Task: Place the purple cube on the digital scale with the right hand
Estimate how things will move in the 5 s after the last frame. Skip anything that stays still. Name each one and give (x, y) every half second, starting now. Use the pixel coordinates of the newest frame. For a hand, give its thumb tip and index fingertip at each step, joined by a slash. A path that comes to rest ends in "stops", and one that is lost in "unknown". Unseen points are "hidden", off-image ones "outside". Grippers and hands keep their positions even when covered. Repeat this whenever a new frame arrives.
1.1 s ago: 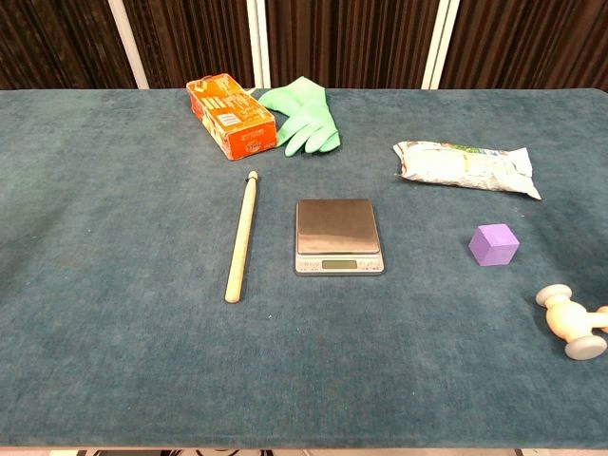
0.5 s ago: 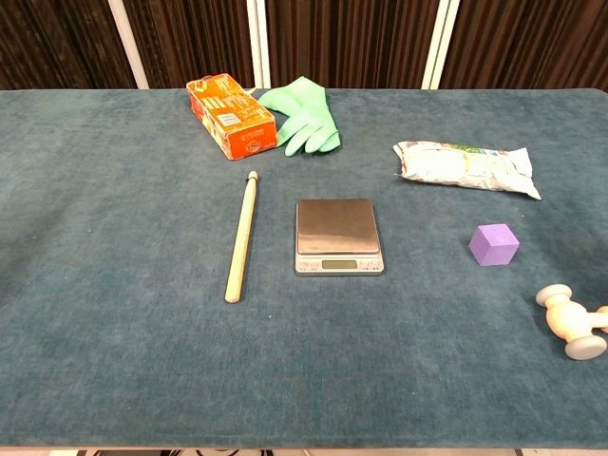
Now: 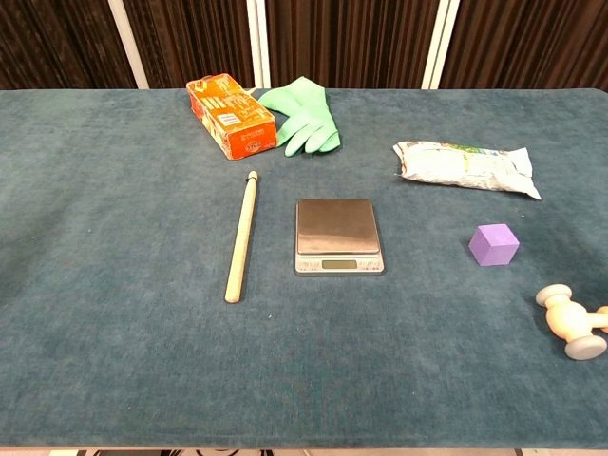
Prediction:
purple cube: (494, 245) (494, 245) (494, 245) (494, 245) (487, 241) (457, 228) (386, 213) (342, 219) (329, 216) stops
five-fingered robot hand: outside (558, 229)/(514, 139) (508, 241)/(474, 191) (513, 255)/(488, 218) (501, 252)/(485, 223) (468, 237)/(454, 210) (396, 220)/(381, 195) (350, 226)/(334, 194) (350, 217)/(315, 151) (431, 188)/(390, 108) (559, 170)/(515, 65)

